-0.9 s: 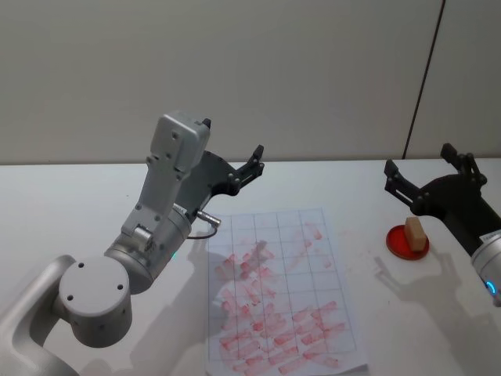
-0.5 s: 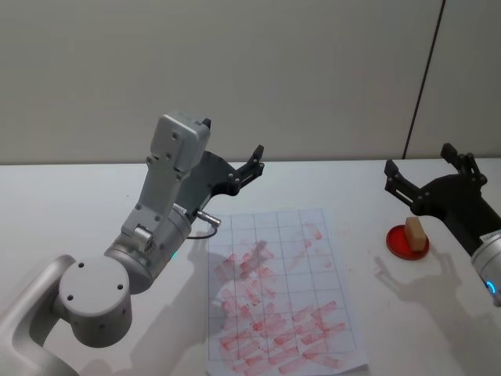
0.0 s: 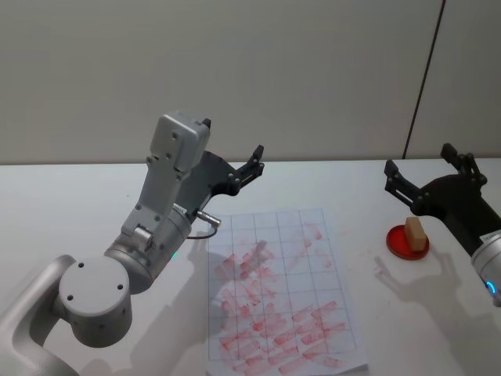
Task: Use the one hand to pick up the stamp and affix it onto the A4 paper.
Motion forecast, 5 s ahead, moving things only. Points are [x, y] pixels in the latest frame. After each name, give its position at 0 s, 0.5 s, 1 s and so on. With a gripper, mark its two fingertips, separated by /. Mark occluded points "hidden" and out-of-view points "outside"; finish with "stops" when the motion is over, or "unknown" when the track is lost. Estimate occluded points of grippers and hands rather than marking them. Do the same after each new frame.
wooden block stamp: [416, 234] [416, 234] [416, 234] [416, 234] [416, 234] [416, 234] [416, 234] [416, 234] [417, 234] [412, 226] [406, 218]
robot's right gripper: [389, 168]/[442, 152] [389, 168]/[442, 152] [395, 169]/[449, 154] [422, 186]/[476, 176] [428, 215]/[481, 207] [412, 224]/[464, 215] [401, 235]/[451, 225] [399, 233]/[430, 227] [411, 235]/[422, 233] stops

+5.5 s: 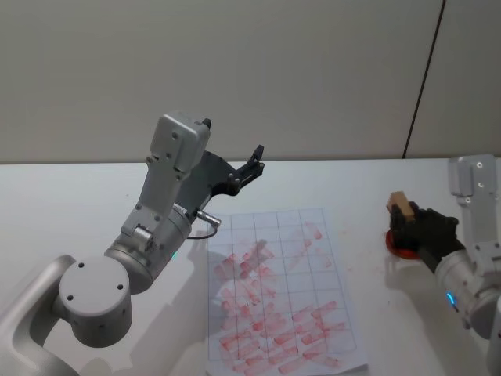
wooden block stamp: [401, 209] [364, 223] [327, 237] [315, 256] [312, 261] [313, 262] [317, 235] [352, 193] [398, 193] [415, 214] [412, 229]
robot's right gripper: [395, 211]/[406, 209] [356, 222]/[367, 219] [321, 241]/[332, 236] [311, 260]/[321, 255] [308, 269]/[317, 264] [307, 275]/[317, 270] [310, 246]/[320, 242] [346, 194]/[358, 192] [396, 197]/[407, 195] [410, 221]/[422, 219] [403, 232]/[418, 230]

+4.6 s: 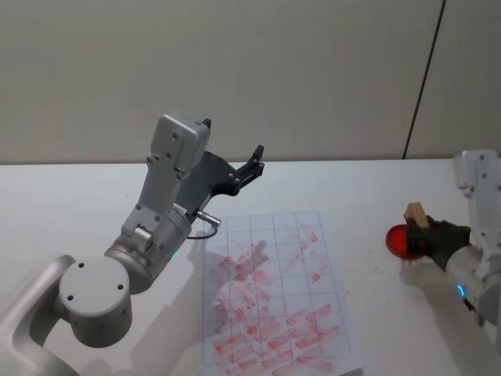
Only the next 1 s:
wooden block stamp: [416, 219] [411, 232] [411, 232]
robot's right gripper: [410, 224]/[421, 223] [399, 232]/[419, 229] [392, 216]/[434, 210]

